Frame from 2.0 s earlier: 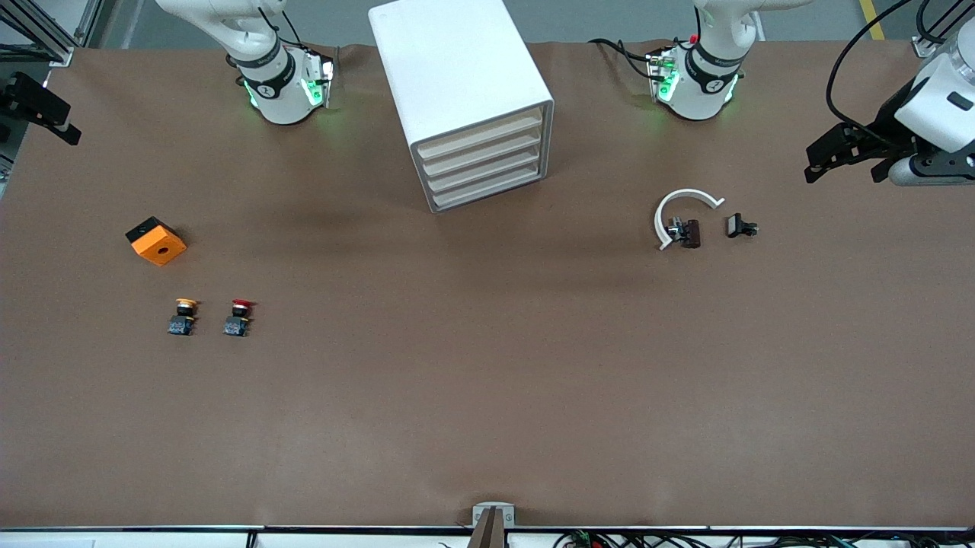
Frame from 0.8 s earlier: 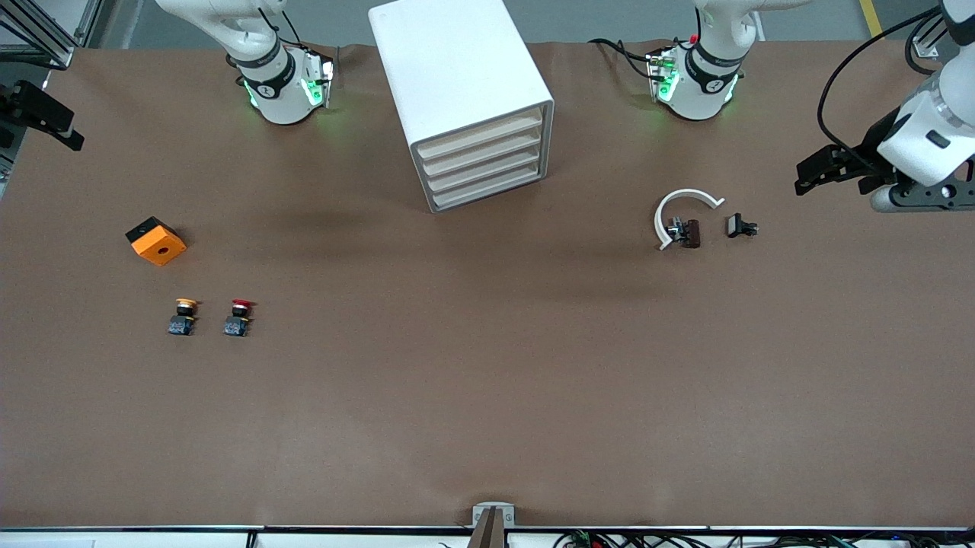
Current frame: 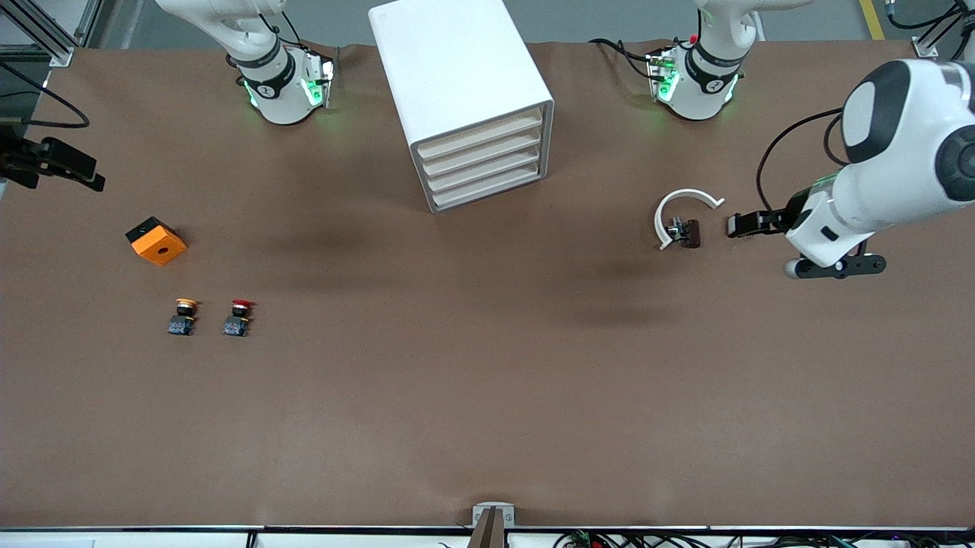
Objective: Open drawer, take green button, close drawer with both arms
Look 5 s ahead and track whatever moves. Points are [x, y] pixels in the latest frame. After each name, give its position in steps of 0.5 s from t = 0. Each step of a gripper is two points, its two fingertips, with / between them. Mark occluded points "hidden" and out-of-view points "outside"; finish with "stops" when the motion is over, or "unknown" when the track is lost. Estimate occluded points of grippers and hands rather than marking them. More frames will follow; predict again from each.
robot's left gripper: [740, 232]/[790, 229] [678, 255]/[723, 242] [644, 264]/[683, 242] [608, 267]/[635, 234] [579, 242]/[596, 207] [558, 213]/[567, 179] [545, 203]/[548, 174] [531, 194]/[533, 166] [521, 184]/[521, 156] stops
robot's right gripper: [40, 183]/[101, 185] [55, 209]/[115, 211] [65, 242]/[122, 245] [101, 257]/[152, 264] [154, 289]/[199, 295] [187, 309]/[228, 316] [206, 319]/[244, 326] [216, 318]/[253, 324] [228, 323]/[244, 326] [221, 322]/[249, 327] [211, 325]/[249, 332]

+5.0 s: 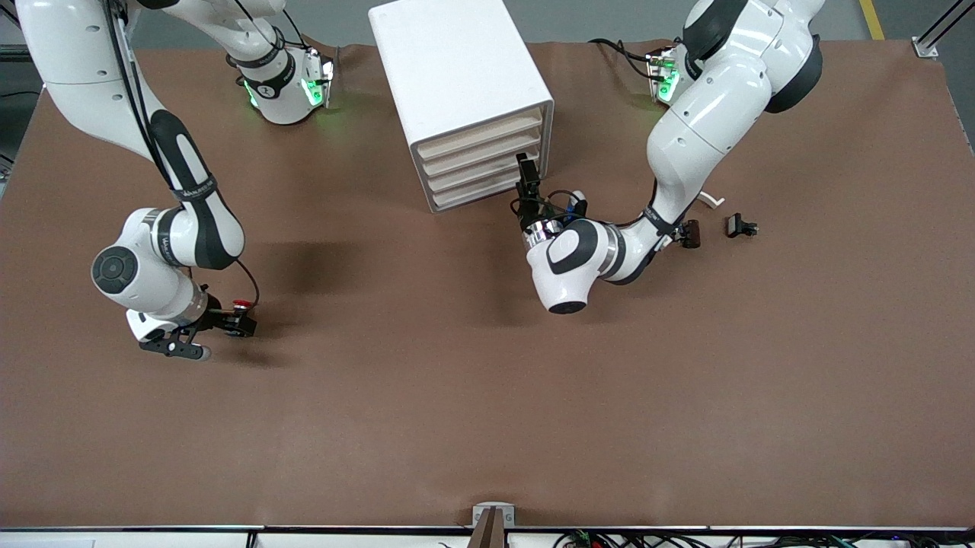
white drawer: [472, 148] [472, 148] [472, 148] [472, 148] [472, 148] [472, 149] [478, 159] [483, 170] [489, 180] [496, 195] [498, 199]
robot's left gripper: [519, 181]/[519, 154] [519, 174]/[519, 157] [522, 168]/[522, 153] [519, 158]/[519, 146] [519, 154]/[519, 151] [522, 160]/[522, 157] [531, 178]/[531, 175] [538, 190]/[537, 187] [545, 203]/[544, 200] [555, 218]/[555, 215] [564, 229]/[563, 217]
robot's right gripper: [212, 325]/[249, 331] [198, 320]/[238, 327] [153, 290]/[198, 300] [127, 247]/[176, 265] [123, 244]/[174, 262] [151, 238]/[198, 266] [193, 232]/[236, 266] [271, 224]/[305, 264] [382, 203]/[406, 247] [464, 168]/[486, 208] [502, 165]/[522, 201]

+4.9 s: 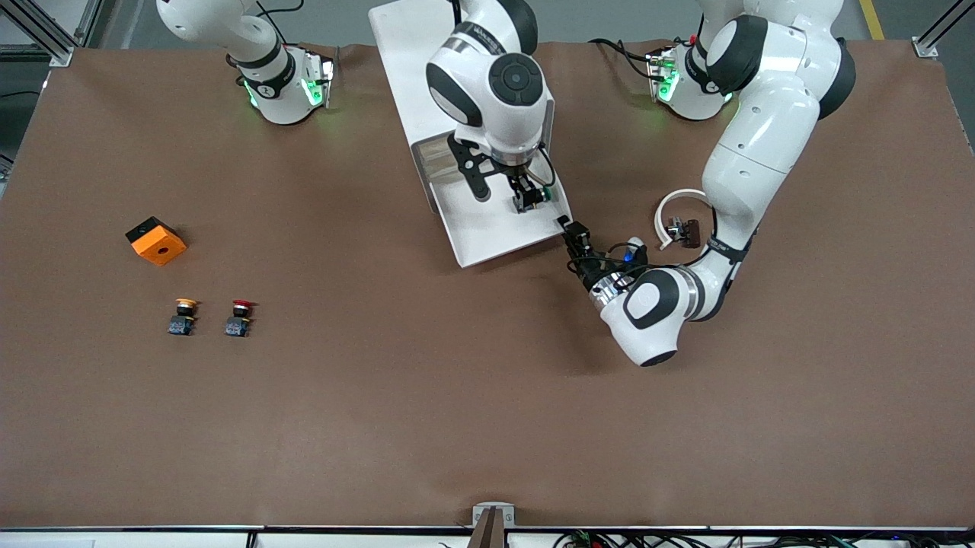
green push button: [535, 196] [535, 196] [535, 196] [535, 198] [534, 202] [517, 225] [441, 261] [357, 282] [309, 301] [278, 311] [275, 311]
robot's left gripper: [561, 225]/[560, 217] [567, 238]/[565, 214] [565, 239]/[564, 214] [567, 249]/[576, 217] [582, 281]/[606, 247] [610, 318]/[640, 289] [611, 313]/[643, 287] [588, 302]/[623, 281] [568, 301]/[606, 282] [547, 288]/[585, 272] [526, 269]/[563, 255]
robot's right gripper: [499, 161]/[519, 198] [508, 178]/[527, 213] [517, 183]/[535, 216] [516, 184]/[534, 216] [524, 195]/[533, 209] [503, 222]/[516, 236] [427, 261]/[445, 272] [348, 288]/[367, 293] [299, 314]/[317, 316] [259, 318]/[277, 320] [264, 320]/[282, 322]

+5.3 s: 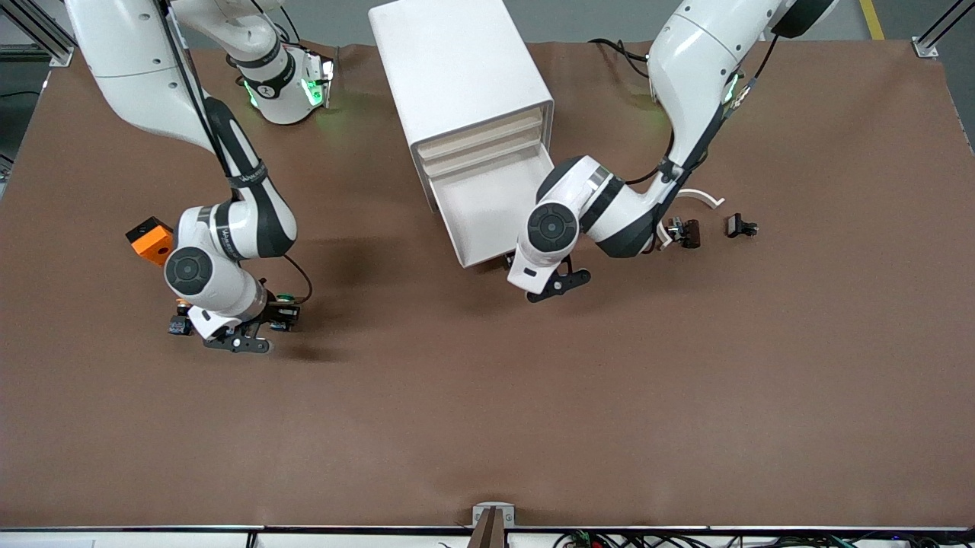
white drawer: [498, 199] [490, 184] [483, 169] [476, 156] [472, 148] stops
green push button: [283, 312] [292, 313] [301, 313] stops
robot's left gripper: [516, 261]/[554, 246] [503, 248]/[540, 234] [490, 233]/[526, 217] [480, 215]/[515, 199] [471, 196]/[505, 178] [468, 190]/[501, 172] [475, 204]/[508, 185] [516, 253]/[550, 234] [590, 268]/[632, 254] [646, 259]/[691, 252] [675, 250]/[723, 247]
robot's right gripper: [272, 320]/[290, 321] [299, 320]/[316, 323] [292, 320]/[316, 324] [258, 317]/[300, 325] [210, 314]/[258, 321] [121, 287]/[175, 298] [85, 276]/[143, 288] [70, 257]/[127, 271] outside/[50, 211] outside/[61, 185] [7, 170]/[73, 176]

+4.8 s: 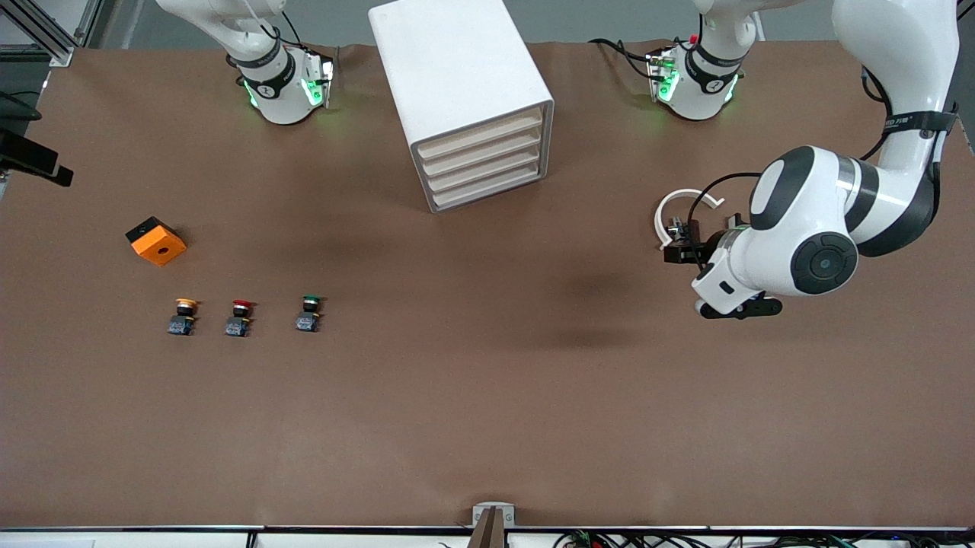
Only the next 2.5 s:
robot's left gripper: [672, 252]/[719, 249] [684, 243]/[732, 241] [726, 215]/[776, 217] [779, 182]/[833, 183] [816, 165]/[873, 164] [844, 156]/[907, 156]
robot's right gripper: [4, 174]/[70, 180] [12, 164]/[77, 169] [9, 155]/[70, 162] [14, 151]/[75, 156] [17, 151]/[82, 152] [17, 152]/[82, 152]

